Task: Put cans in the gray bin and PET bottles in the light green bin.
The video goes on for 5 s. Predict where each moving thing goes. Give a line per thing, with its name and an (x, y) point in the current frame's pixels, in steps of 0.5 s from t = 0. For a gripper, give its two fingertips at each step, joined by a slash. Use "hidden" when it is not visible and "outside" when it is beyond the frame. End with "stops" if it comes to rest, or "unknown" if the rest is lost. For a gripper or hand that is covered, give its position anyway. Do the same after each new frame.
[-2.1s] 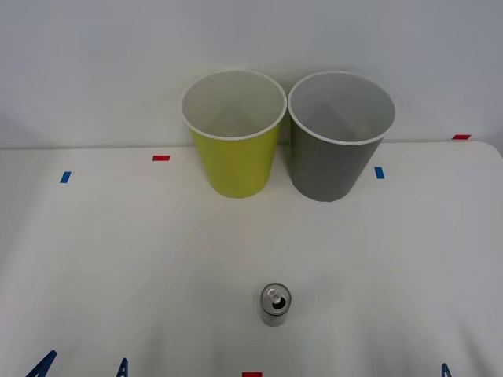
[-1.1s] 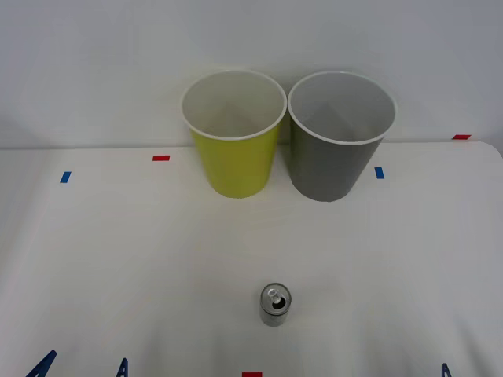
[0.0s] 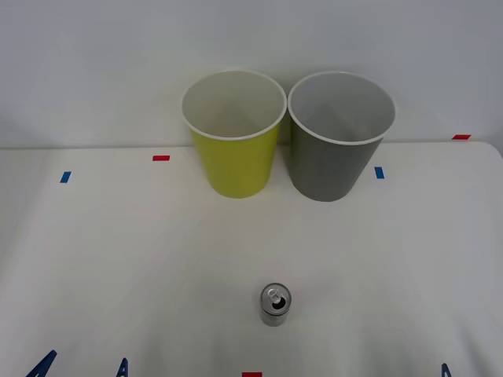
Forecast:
robot's right gripper: (448, 367)/outside (448, 367)/outside (448, 367)/outside (448, 367)/outside (448, 367)/outside outside/(493, 364) (362, 363)/(422, 331) (326, 359)/(376, 320) (298, 346)/(342, 301) (263, 334)/(305, 290) (247, 321)/(288, 279)

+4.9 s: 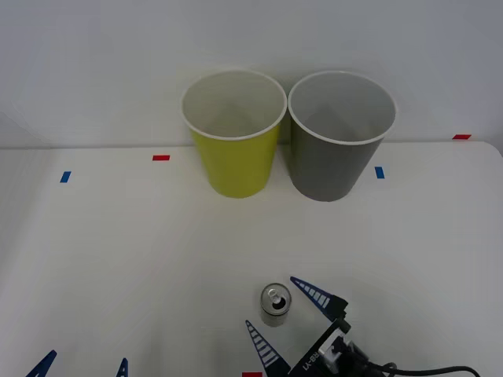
silver drink can: (275, 305) (275, 305) (279, 302) (280, 296) (296, 262) (320, 213) (336, 168) (344, 125) (353, 81) (368, 63) (357, 62)
robot's right gripper: (249, 323)/(290, 281) (241, 311)/(282, 272) (254, 296)/(276, 275) (265, 286)/(271, 282) (266, 256)/(270, 253) (286, 208)/(290, 205) (328, 154)/(333, 152) (324, 116)/(330, 114) (336, 59)/(341, 57) (357, 41)/(362, 40) (346, 33)/(352, 32)

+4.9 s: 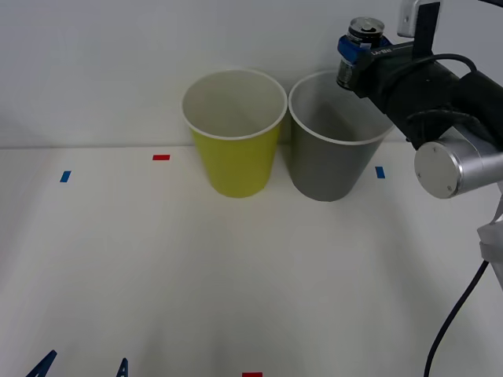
silver drink can: (360, 54) (335, 116) hidden hidden hidden hidden hidden hidden hidden hidden hidden
robot's right gripper: (348, 33)/(354, 32) (328, 35)/(361, 28) (319, 27)/(377, 11) (364, 38)/(429, 25) (403, 128)/(469, 117) (433, 164)/outside (434, 179)/outside (413, 217)/(480, 208) (418, 253)/(485, 243) (422, 270)/(488, 265) (425, 296)/(496, 289)

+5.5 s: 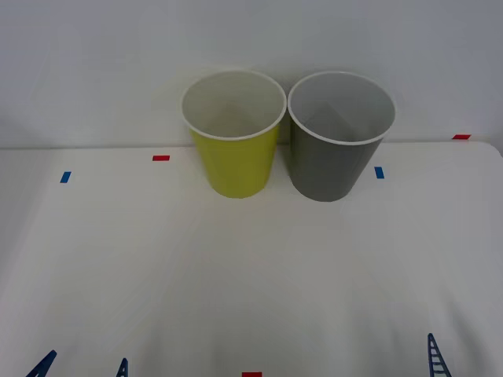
robot's right gripper: (435, 337)/outside (446, 353)/outside stops

